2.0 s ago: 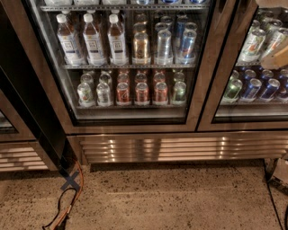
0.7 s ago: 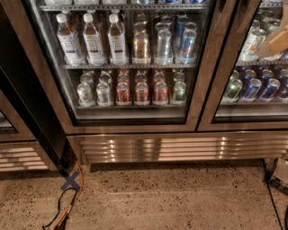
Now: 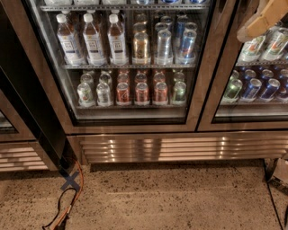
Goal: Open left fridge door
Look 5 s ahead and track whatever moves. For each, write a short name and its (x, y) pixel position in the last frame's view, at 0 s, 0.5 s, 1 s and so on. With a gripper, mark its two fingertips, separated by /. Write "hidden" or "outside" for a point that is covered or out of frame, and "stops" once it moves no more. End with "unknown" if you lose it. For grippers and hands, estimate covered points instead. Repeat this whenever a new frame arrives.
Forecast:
robot gripper: (240, 37)/(248, 0) (239, 44)/(249, 0) (241, 45)/(252, 2) (242, 45)/(253, 2) (239, 36)/(249, 1) (233, 25)/(242, 0) (222, 21)/(232, 0) (215, 18)/(225, 0) (218, 22)/(228, 0) (221, 25)/(230, 0) (220, 24)/(229, 0)

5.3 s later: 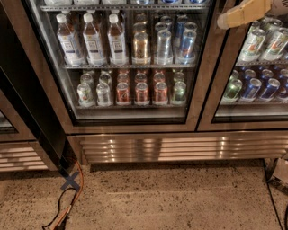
robot gripper: (220, 22)/(229, 0) (216, 18)/(225, 0) (212, 13)/(220, 0) (211, 11)/(219, 0) (211, 11)/(219, 0) (211, 11)/(220, 0) (211, 12)/(220, 0) (212, 13)/(221, 0) (212, 13)/(221, 0) (215, 16)/(223, 0) (221, 24)/(230, 0)

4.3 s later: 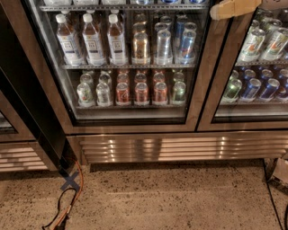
robot gripper: (213, 13)/(221, 0) (219, 21)/(227, 0) (220, 23)/(228, 0) (217, 19)/(224, 0) (217, 14)/(222, 1) (217, 14)/(222, 1) (217, 14)/(223, 0) (220, 10)/(223, 1) (221, 8)/(223, 1) stops

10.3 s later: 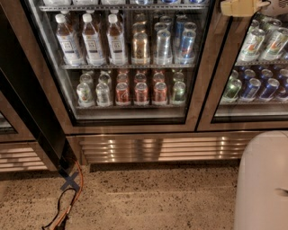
robot gripper: (222, 8)/(225, 1) (222, 8)/(225, 1) (222, 8)/(225, 1) (222, 12)/(226, 1) (222, 23)/(229, 0) (222, 25)/(227, 0) (220, 31)/(224, 0) (220, 31)/(224, 0) (220, 31)/(224, 0) (218, 30)/(223, 0) (212, 24)/(218, 0)

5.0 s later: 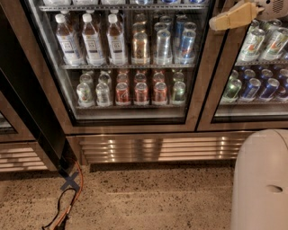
steel-framed glass fridge door: (125, 61) (125, 61) (125, 61) (131, 61) (133, 61) (133, 61) (133, 61) (132, 59) (130, 58) stops
robot gripper: (212, 24)/(218, 0) (215, 17)/(218, 7) (216, 14)/(218, 9) (212, 14)/(215, 9) (211, 14)/(213, 9) (211, 14)/(213, 9) (211, 14)/(213, 9) (213, 21)/(215, 6) (215, 28)/(217, 2) (217, 32)/(219, 0) (217, 34)/(218, 0)

